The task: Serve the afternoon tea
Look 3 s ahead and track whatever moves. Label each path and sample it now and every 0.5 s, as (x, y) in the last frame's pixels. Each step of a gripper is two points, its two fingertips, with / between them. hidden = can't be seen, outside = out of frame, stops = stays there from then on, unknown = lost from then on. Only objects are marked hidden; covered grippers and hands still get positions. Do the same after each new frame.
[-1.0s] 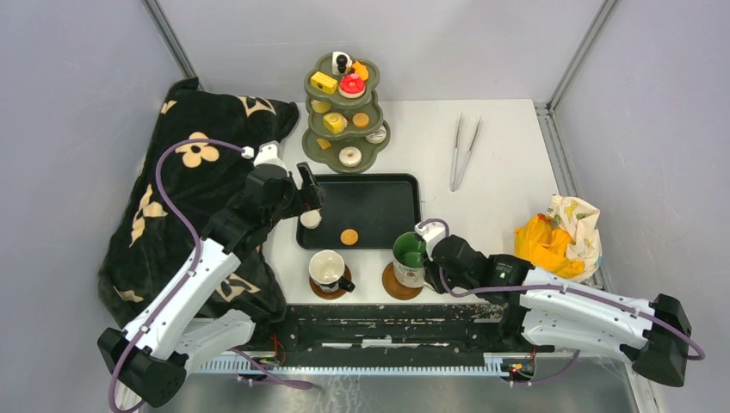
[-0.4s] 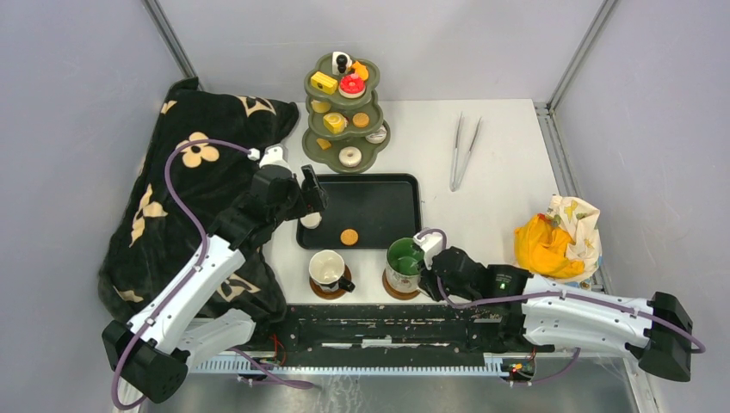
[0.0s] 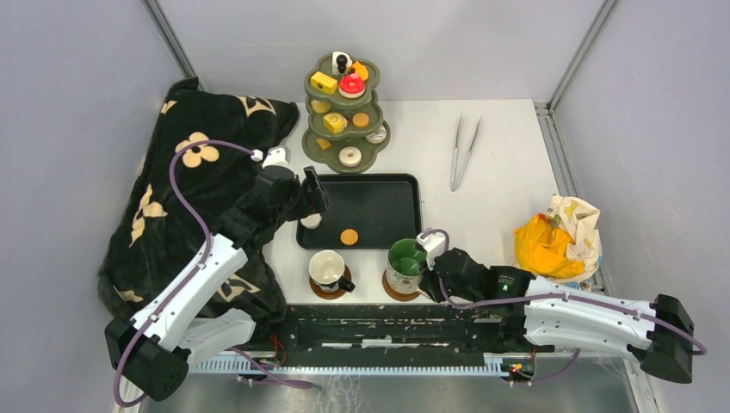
robot's right gripper: (420, 285)/(422, 282) (419, 288)/(421, 285) (412, 294)/(425, 280) (412, 240)/(444, 222) (440, 182)/(478, 175) (458, 181)/(495, 179) (463, 178)/(499, 180)

